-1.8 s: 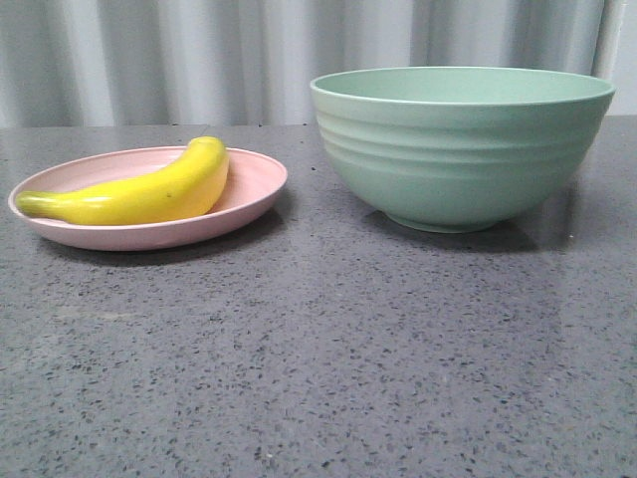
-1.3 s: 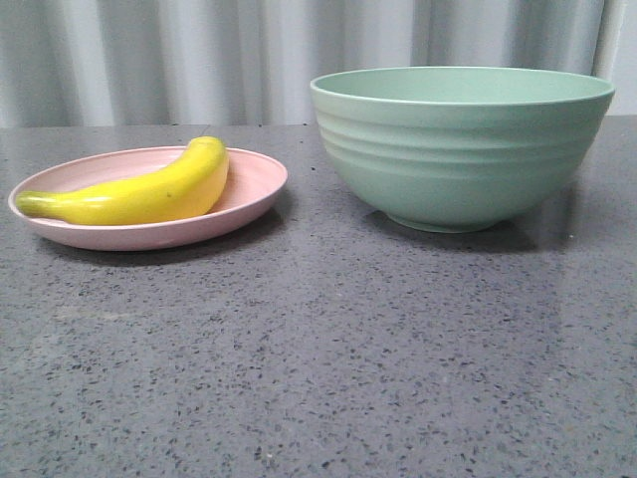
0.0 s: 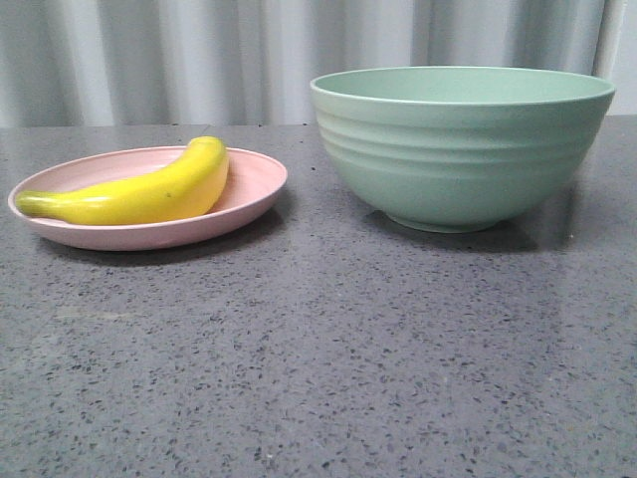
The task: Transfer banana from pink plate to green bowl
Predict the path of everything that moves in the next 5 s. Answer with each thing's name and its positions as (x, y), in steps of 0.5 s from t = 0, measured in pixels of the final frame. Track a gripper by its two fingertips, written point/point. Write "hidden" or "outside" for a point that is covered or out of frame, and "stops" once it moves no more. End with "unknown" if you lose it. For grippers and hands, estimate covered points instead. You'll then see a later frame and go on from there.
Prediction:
yellow banana: (137, 191) (137, 191) (137, 191) (137, 191) (137, 191) (137, 191) (137, 191) (137, 191) (128, 192) (123, 171) (152, 92)
left black gripper: outside outside outside outside outside outside outside (182, 201)/(110, 179) (162, 221)/(110, 196) (161, 204)/(120, 180) (199, 126)/(157, 102)

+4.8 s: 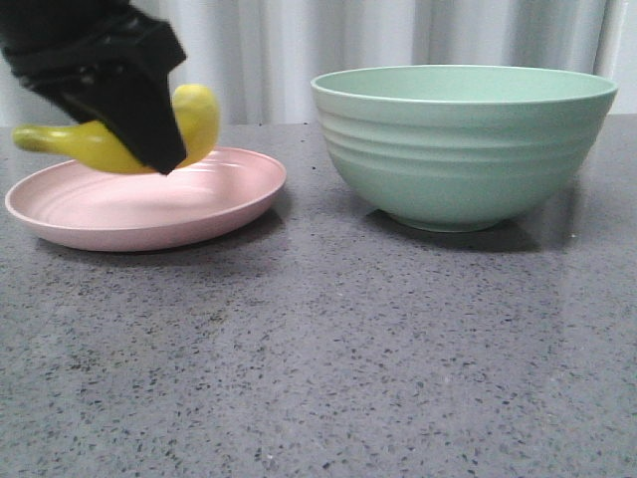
yellow banana: (129, 138) (186, 22) (217, 29) (249, 37) (299, 38) (419, 31) (483, 85) (439, 117) (441, 119) stops
left black gripper: (169, 172)/(127, 147) (243, 57)/(202, 34) (274, 54)/(232, 32) (305, 52)/(261, 30) (330, 50)/(285, 28) outside outside outside outside outside outside

